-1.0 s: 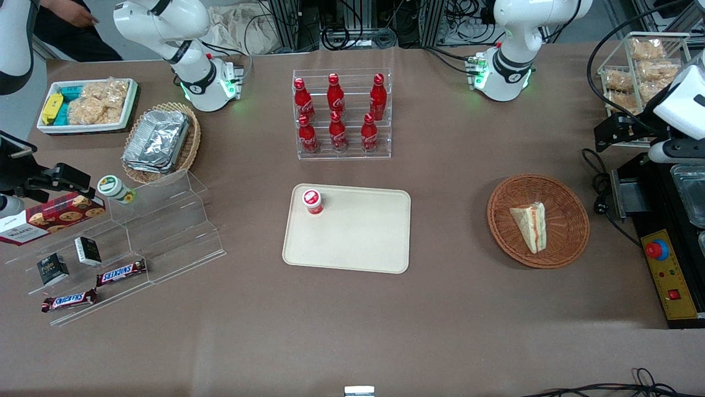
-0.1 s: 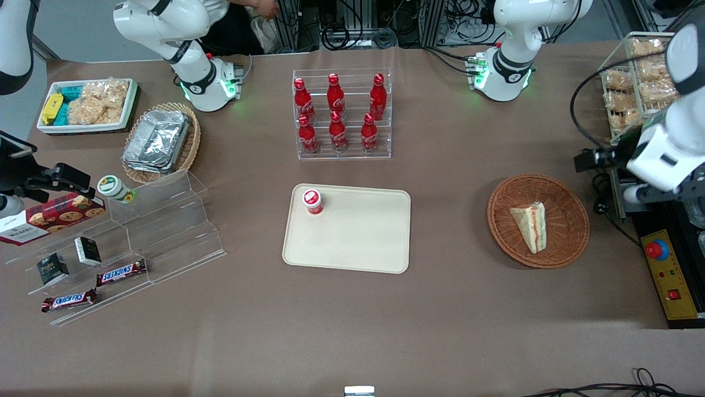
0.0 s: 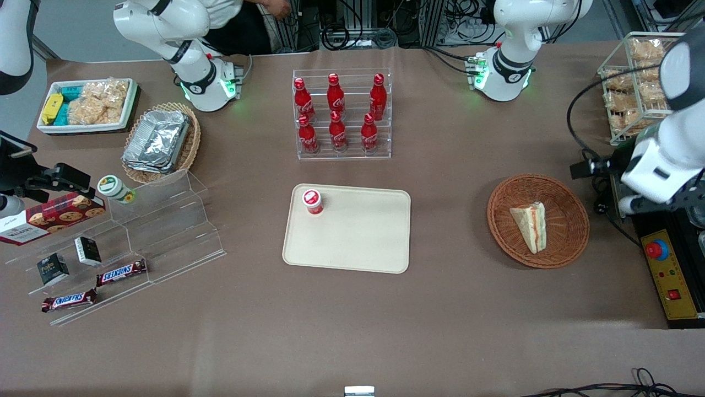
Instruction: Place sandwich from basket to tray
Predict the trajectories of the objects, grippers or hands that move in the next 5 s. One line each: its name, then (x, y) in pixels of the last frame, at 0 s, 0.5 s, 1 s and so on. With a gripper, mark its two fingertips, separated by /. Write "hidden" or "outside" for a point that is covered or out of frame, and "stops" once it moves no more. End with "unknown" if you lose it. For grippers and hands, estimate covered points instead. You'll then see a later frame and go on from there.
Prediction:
wrapped triangular sandwich: (531, 225) (531, 225) (531, 225) (531, 225) (542, 226) (557, 186) (505, 186) (426, 205) (370, 218) hidden hidden
gripper: (574, 179)/(615, 173) (538, 220)/(570, 210) (521, 225)/(549, 215) (525, 224)/(543, 216) (537, 222)/(547, 218) (556, 183)/(571, 180) (501, 132)/(517, 131) (393, 145)/(409, 146) (372, 211)/(384, 212) (385, 237)/(396, 237) (378, 239)/(397, 238)

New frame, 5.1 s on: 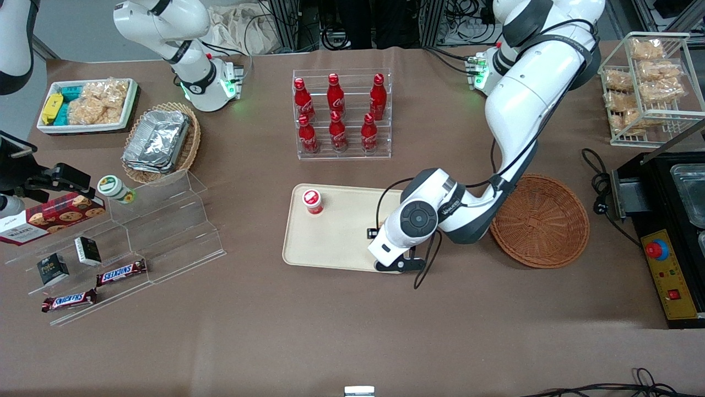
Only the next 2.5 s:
gripper: (376, 239)/(400, 238) (384, 235)/(417, 229) (453, 207)/(495, 196) (521, 199)/(568, 194) (603, 183)/(655, 183) (616, 164)/(667, 163)

